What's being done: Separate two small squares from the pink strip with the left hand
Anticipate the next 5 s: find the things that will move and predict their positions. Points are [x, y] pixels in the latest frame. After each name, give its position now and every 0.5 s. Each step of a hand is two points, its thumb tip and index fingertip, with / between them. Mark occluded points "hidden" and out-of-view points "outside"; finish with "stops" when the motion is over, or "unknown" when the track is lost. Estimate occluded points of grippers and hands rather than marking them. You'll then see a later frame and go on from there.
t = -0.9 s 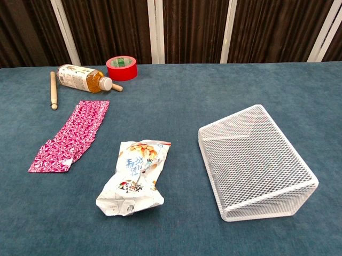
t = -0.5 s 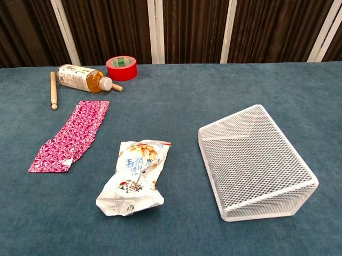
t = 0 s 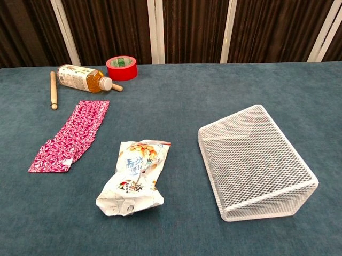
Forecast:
pink patterned card: [53, 161] [53, 161] [53, 161] [53, 162] [52, 168] [42, 183] [34, 192] stops
pink patterned card: [57, 155] [57, 155] [57, 155] [57, 155] [57, 155] [57, 155] [57, 155] [57, 155] [57, 155] [44, 156] [12, 158]
left robot hand: outside outside outside [10, 172]/[44, 155] [15, 182]/[49, 166] [5, 198]/[39, 180] [0, 187]/[31, 169] [0, 166]/[35, 149] [21, 167]/[54, 153] [9, 171]/[41, 156] [0, 174]/[6, 158]

